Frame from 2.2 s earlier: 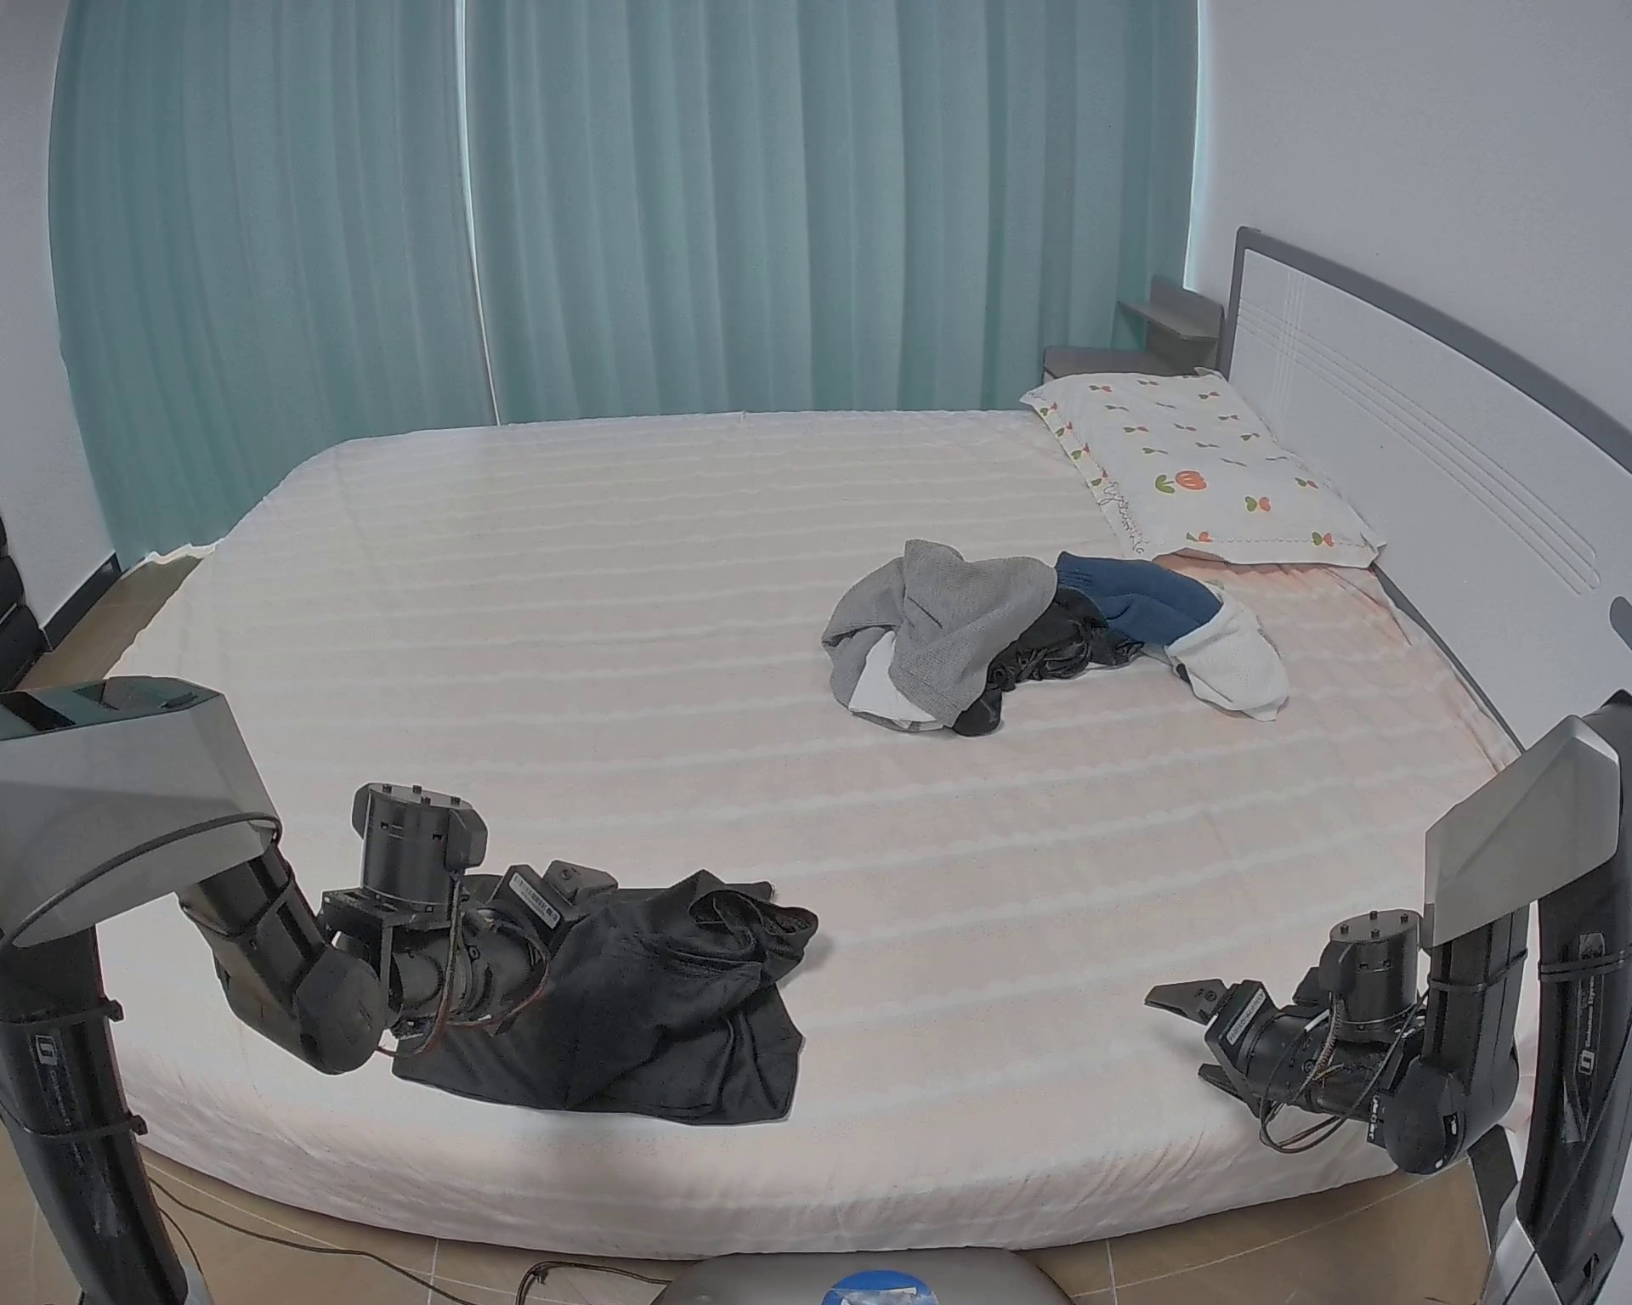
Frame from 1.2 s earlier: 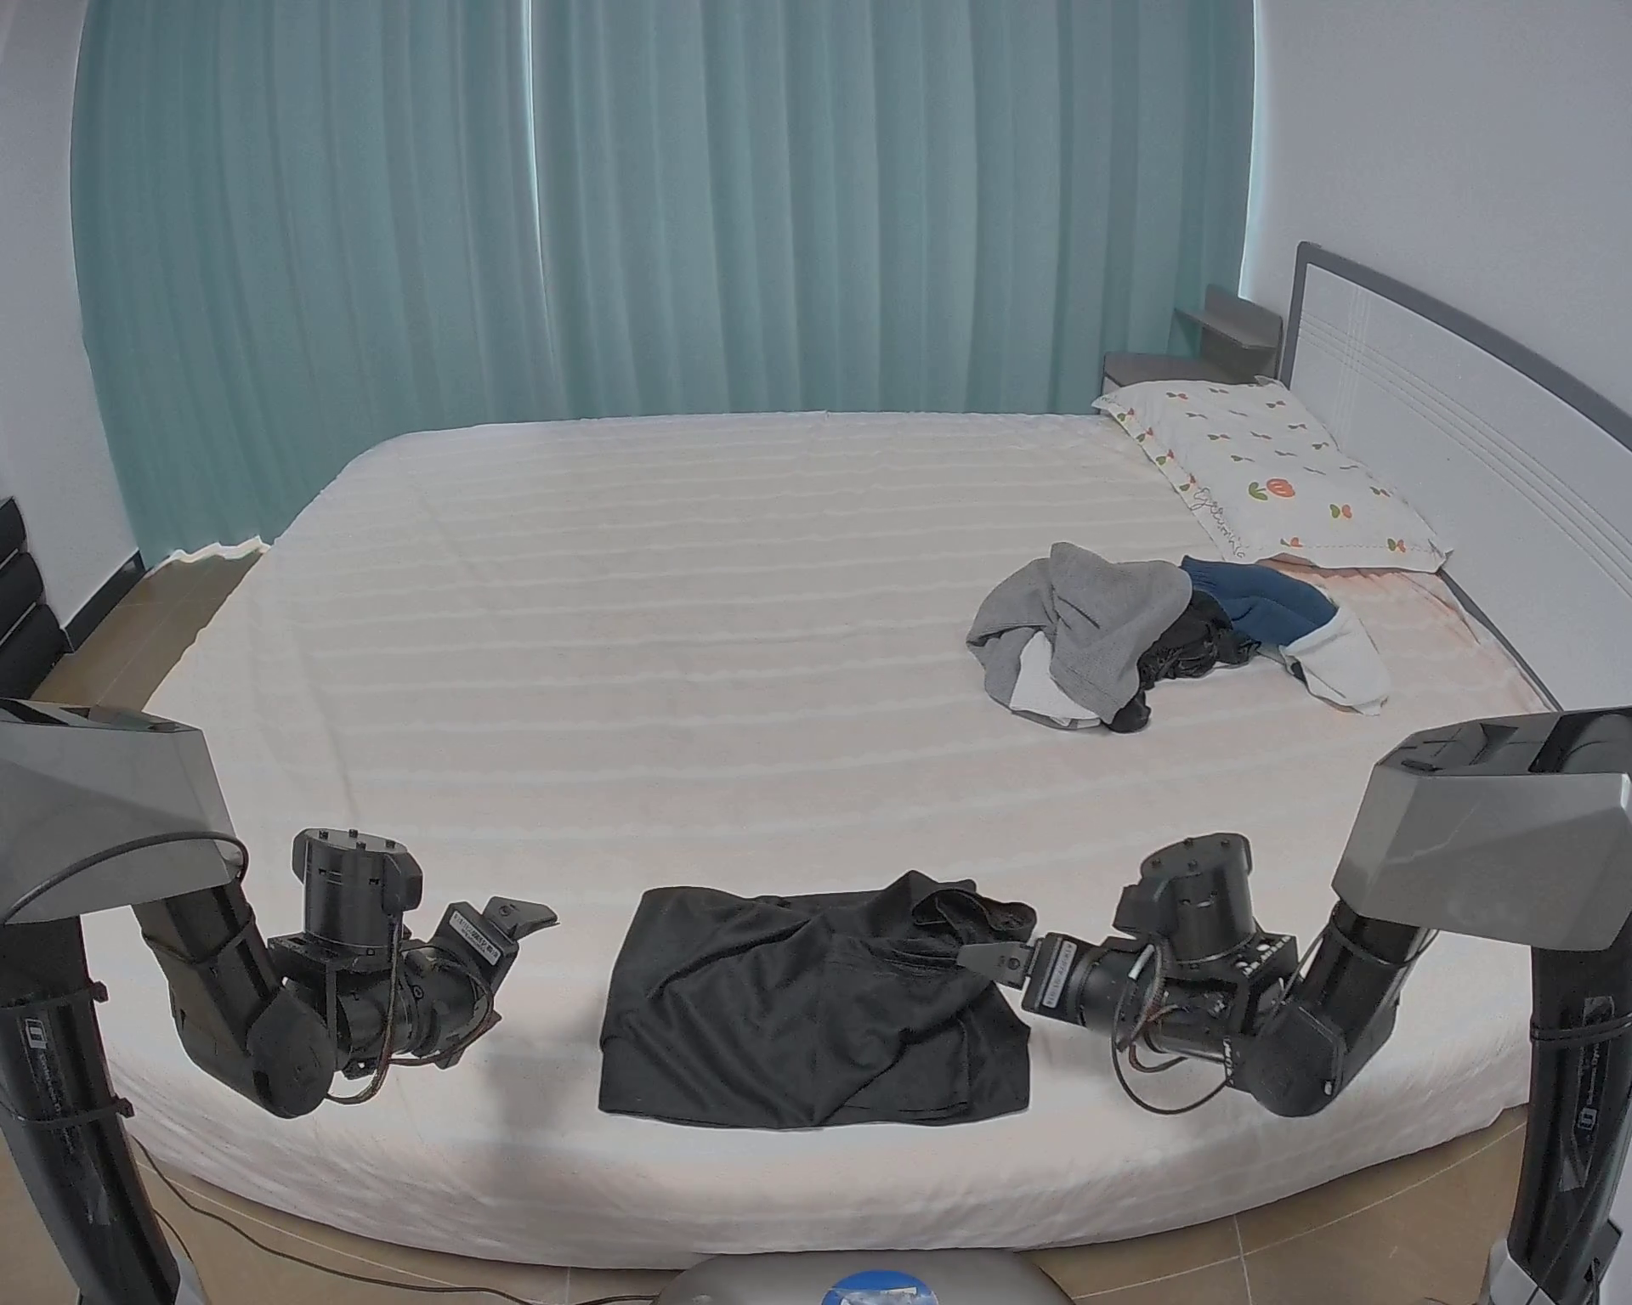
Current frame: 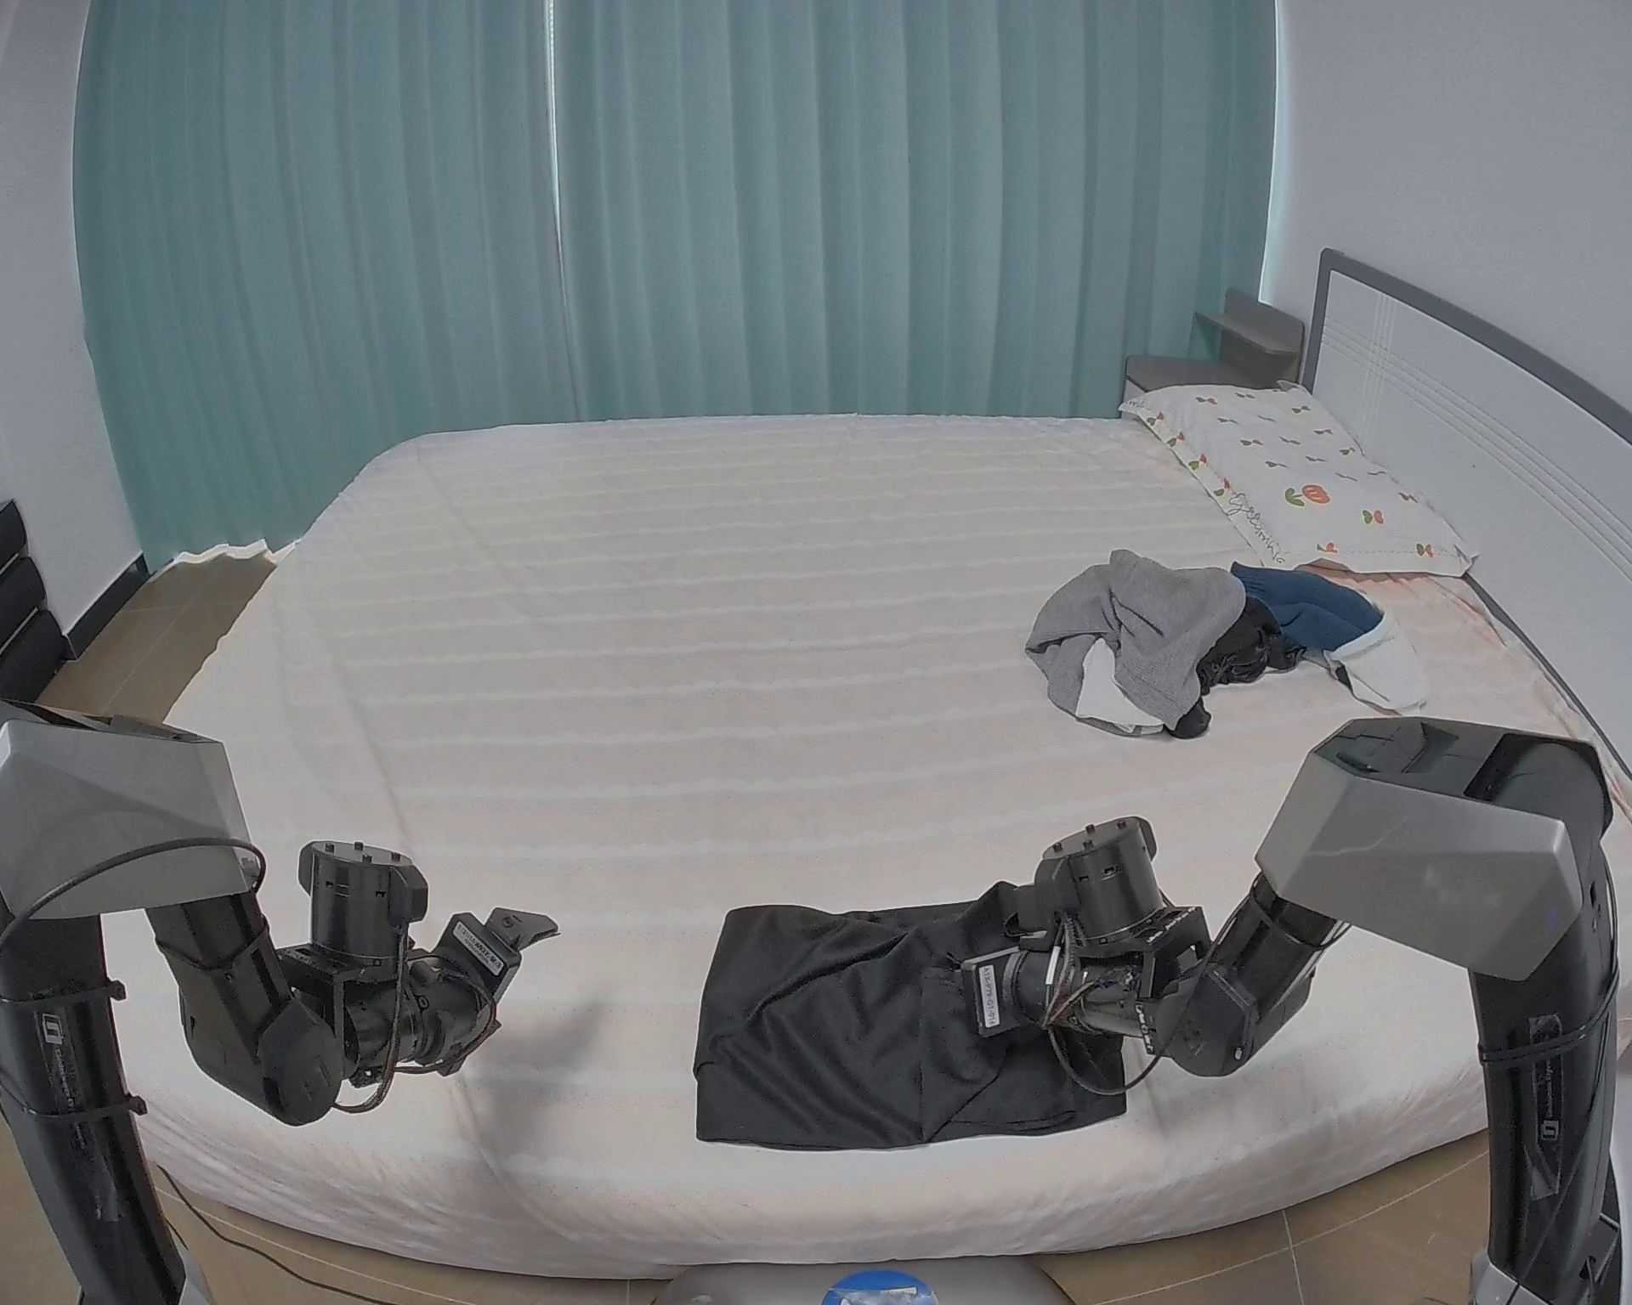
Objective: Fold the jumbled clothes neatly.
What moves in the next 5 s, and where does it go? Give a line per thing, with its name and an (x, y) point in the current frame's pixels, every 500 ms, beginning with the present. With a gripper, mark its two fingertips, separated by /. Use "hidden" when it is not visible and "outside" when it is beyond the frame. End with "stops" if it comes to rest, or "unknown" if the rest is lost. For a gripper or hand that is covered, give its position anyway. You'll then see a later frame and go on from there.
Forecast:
robot's right gripper: (962, 959)/(980, 955) (1037, 991)/(1042, 990) (1111, 1037)/(1115, 1035) (1133, 1083)/(1198, 1048) (1099, 1009)/(1150, 1023) (1073, 1005)/(1133, 1017) (1098, 1068)/(1109, 1067) (1128, 1111)/(1132, 1109) (1107, 1051)/(1174, 1041) (1078, 885)/(1138, 916) (1055, 878)/(1114, 914)

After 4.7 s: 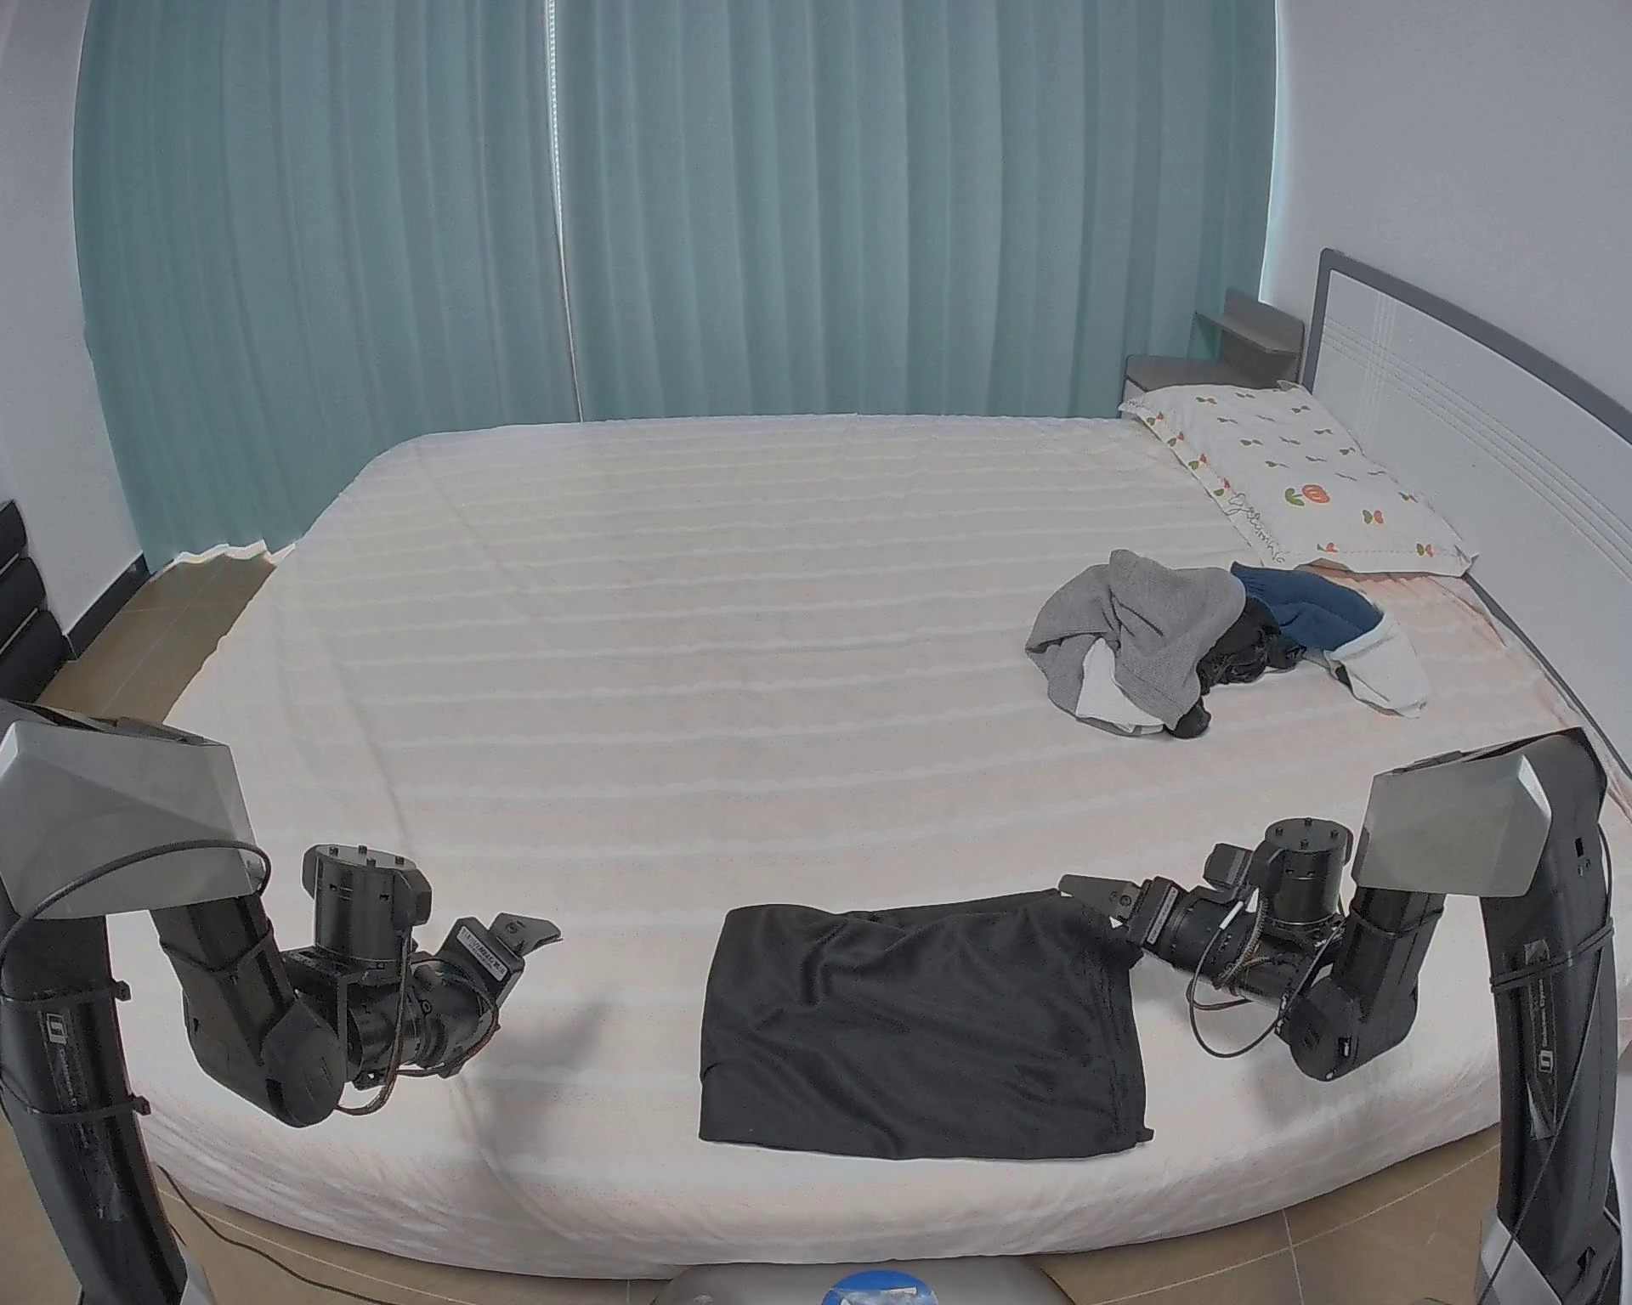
black garment: (923, 1027) (924, 1026) (925, 1025) (926, 1024) (926, 1023) (926, 1022) (926, 1010) (920, 976) stops
robot's right gripper: (1067, 870)/(1125, 905) (1051, 859)/(1108, 899) (1077, 884)/(1087, 893) (1118, 870)/(1120, 873) (1130, 869)/(1132, 871) (1127, 859)/(1152, 886) (1079, 921)/(1142, 961) (1070, 988)/(1143, 1020) (1055, 1014)/(1132, 1039) (1110, 1059)/(1116, 1060) (1100, 1052)/(1142, 1060)

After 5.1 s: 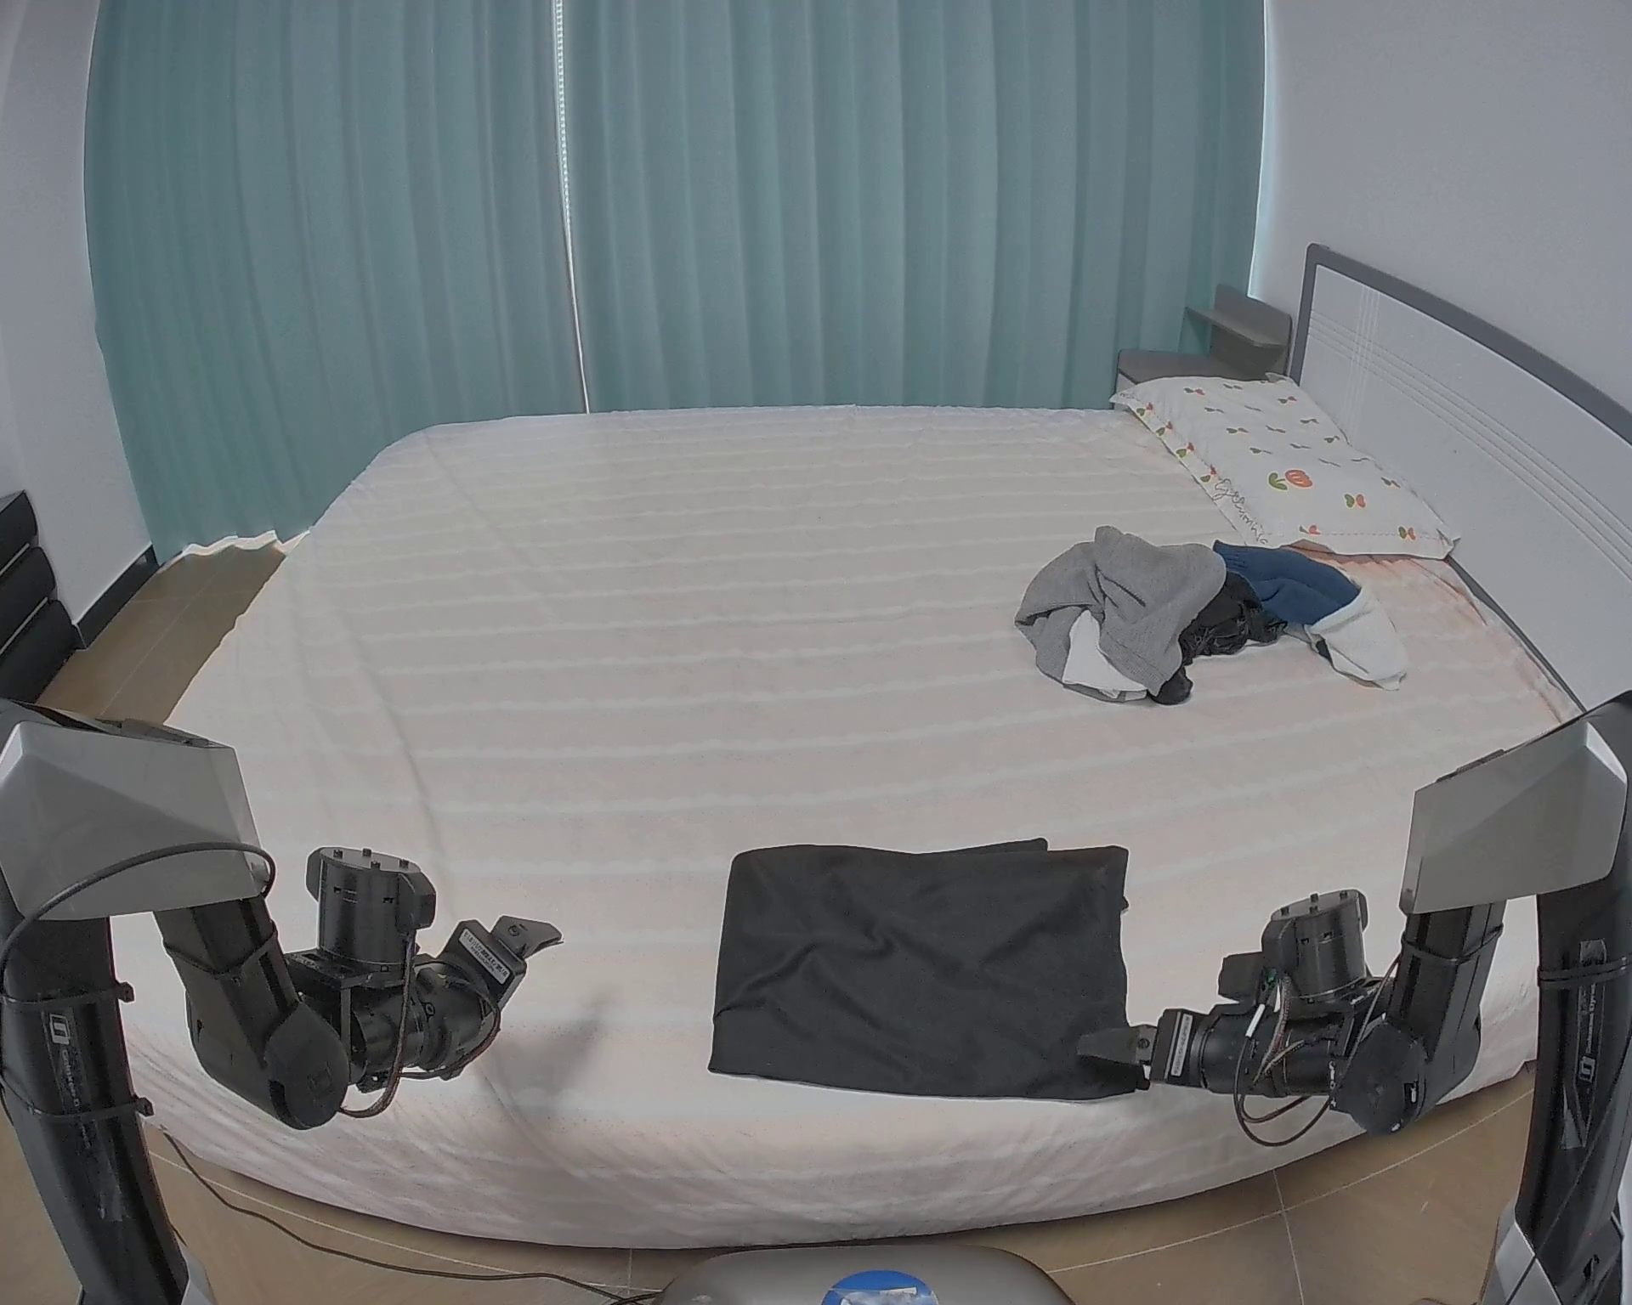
black garment: (923, 971) (923, 976) (928, 1004) (928, 1004) (931, 1004) (931, 1004) (931, 1004) (931, 1004) (931, 1004) (924, 996) (913, 982)
robot's right gripper: (1089, 1031)/(1157, 1045) (1116, 854)/(1178, 900) (1094, 818)/(1151, 873) (1112, 855)/(1122, 865) (1130, 852)/(1133, 855) (1137, 849)/(1140, 852) (1136, 850)/(1139, 853) (1137, 857)/(1140, 860) (1114, 820)/(1166, 880) (1121, 803)/(1169, 869) (1125, 794)/(1171, 861)

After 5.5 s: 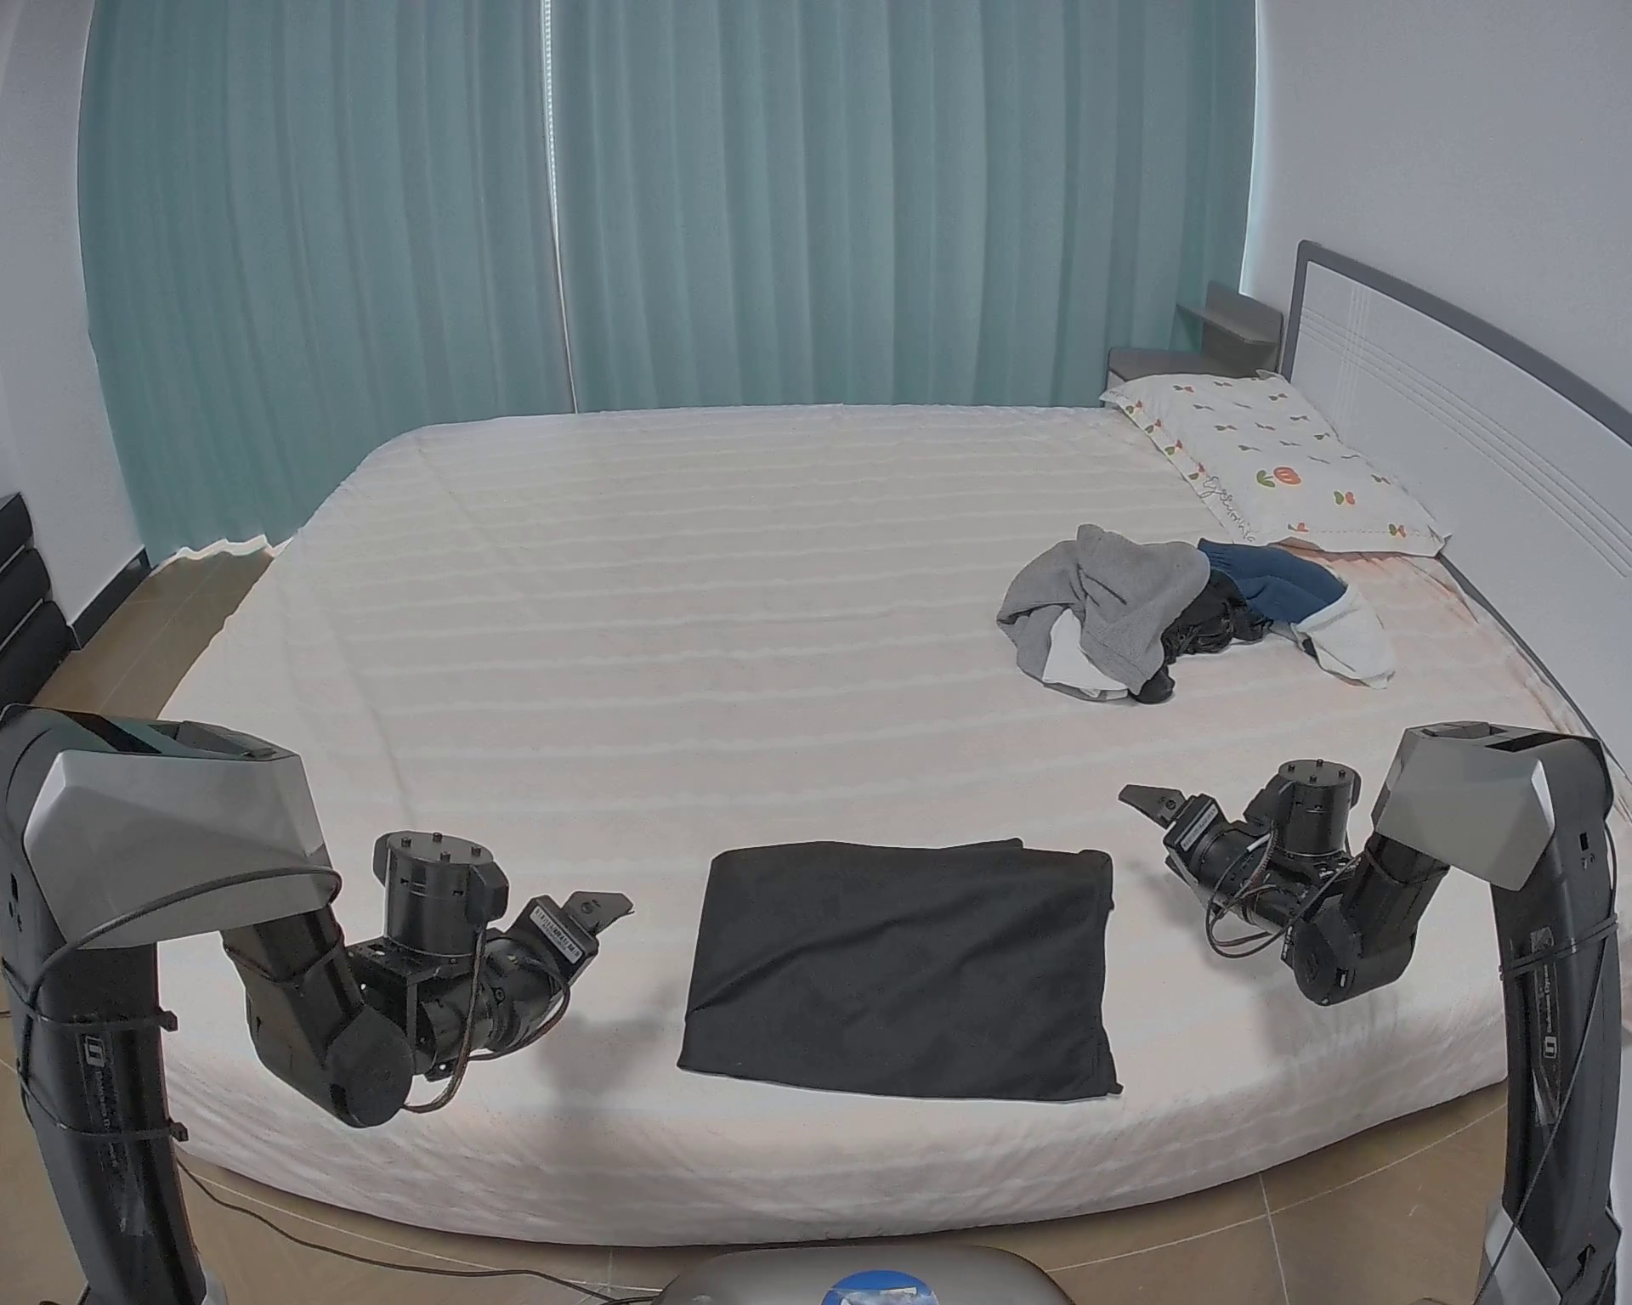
black garment: (903, 969) (872, 981) (872, 981) (872, 981) (870, 981) (857, 979) (857, 979) (848, 981) (836, 991) (830, 1002) (834, 1010)
robot's left gripper: (553, 989)/(620, 906) (607, 936)/(694, 882) (636, 946)/(729, 913) (660, 947)/(754, 914) (698, 926)/(704, 924) (668, 925)/(674, 921) (663, 918)/(669, 914) (649, 927)/(654, 923) (629, 948)/(635, 944) (619, 965)/(625, 962) (623, 977)/(637, 970)

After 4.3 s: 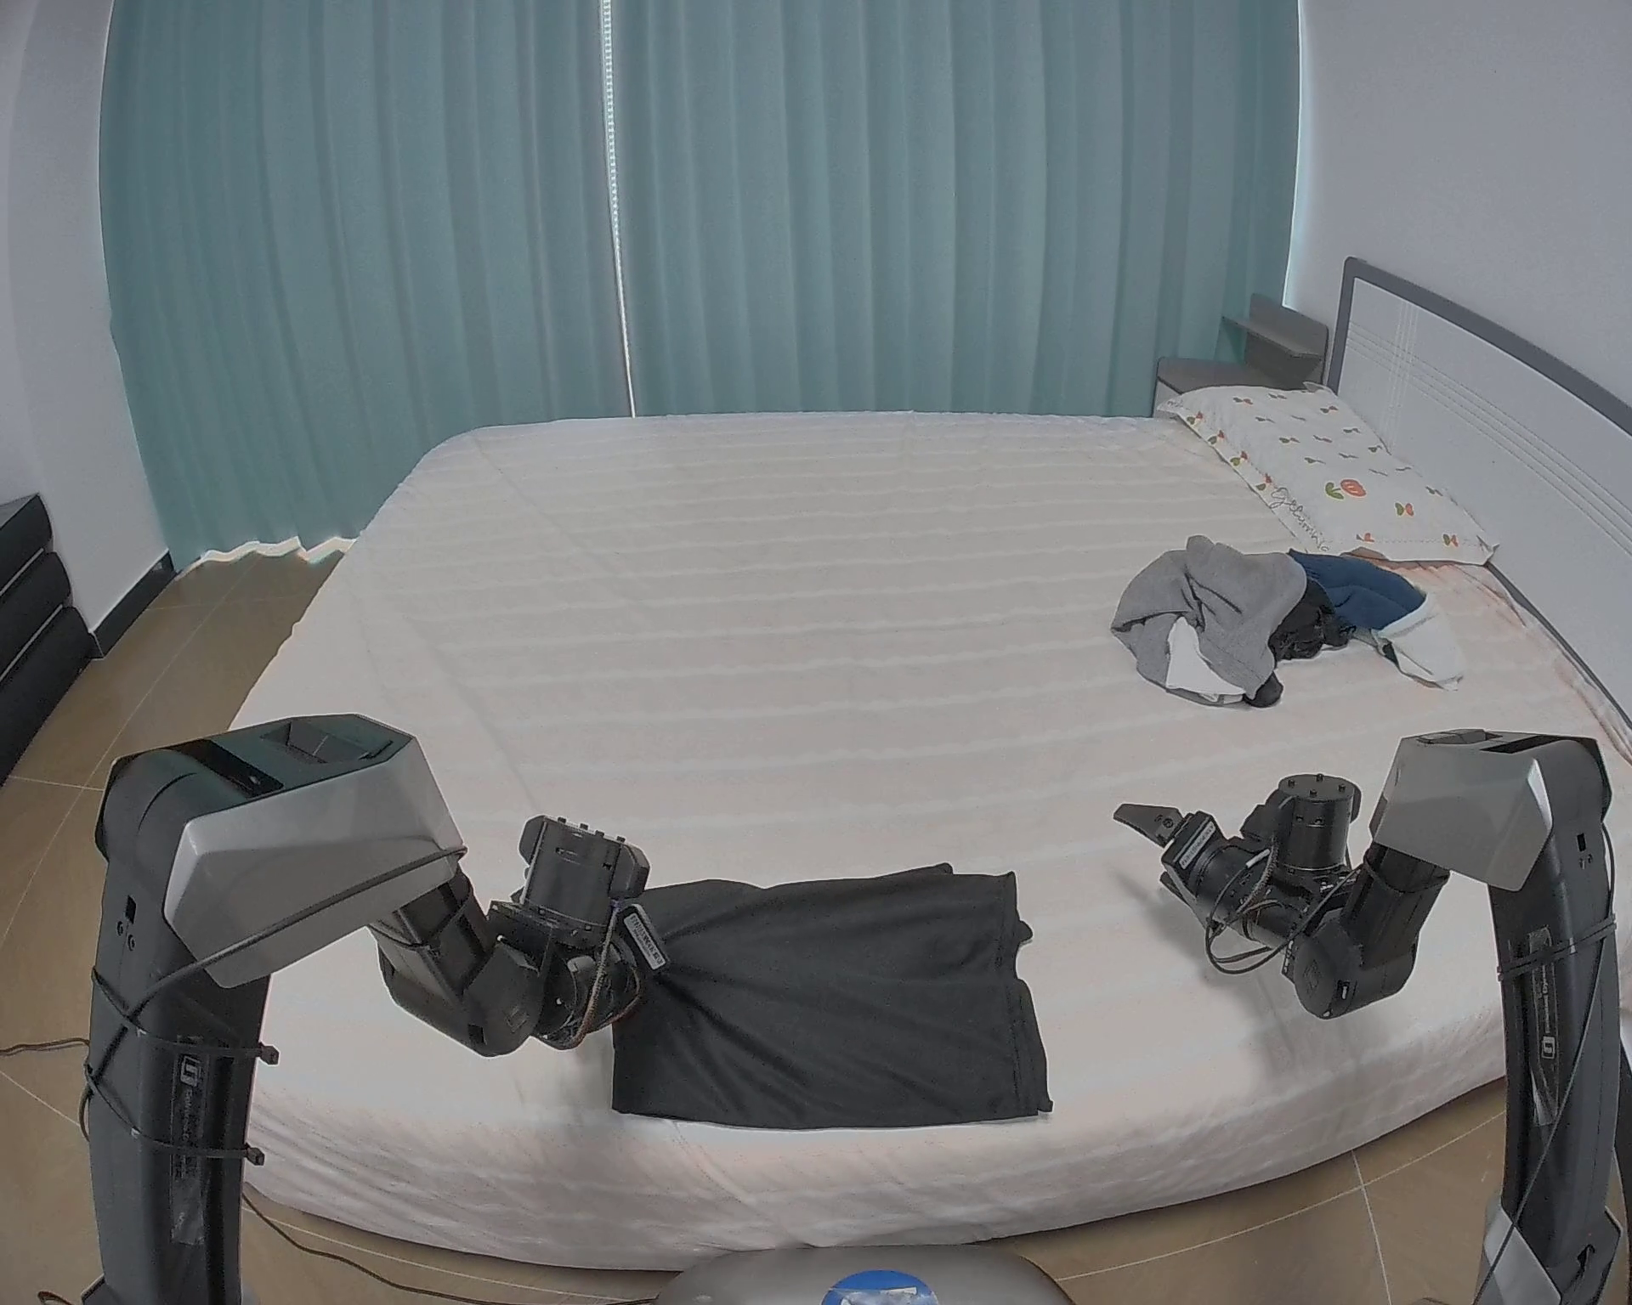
robot's left gripper: (619, 961)/(625, 958) (627, 971)/(633, 968) (579, 1005)/(677, 955) (542, 953)/(639, 893) (509, 879)/(614, 817) (375, 796)/(495, 730) (125, 770)/(246, 715) outside/(3, 876) outside outside/(77, 1058) (73, 1083)/(185, 1142)
robot's right gripper: (1126, 802)/(1168, 866) (1125, 805)/(1168, 868) (1126, 804)/(1168, 868) (1132, 804)/(1182, 863) (1160, 769)/(1229, 819) (1320, 762)/(1398, 786) (1513, 958)/(1589, 903) (1579, 1072)/outside (1575, 1061)/outside (1550, 1079)/outside (1525, 1105)/(1613, 1045)

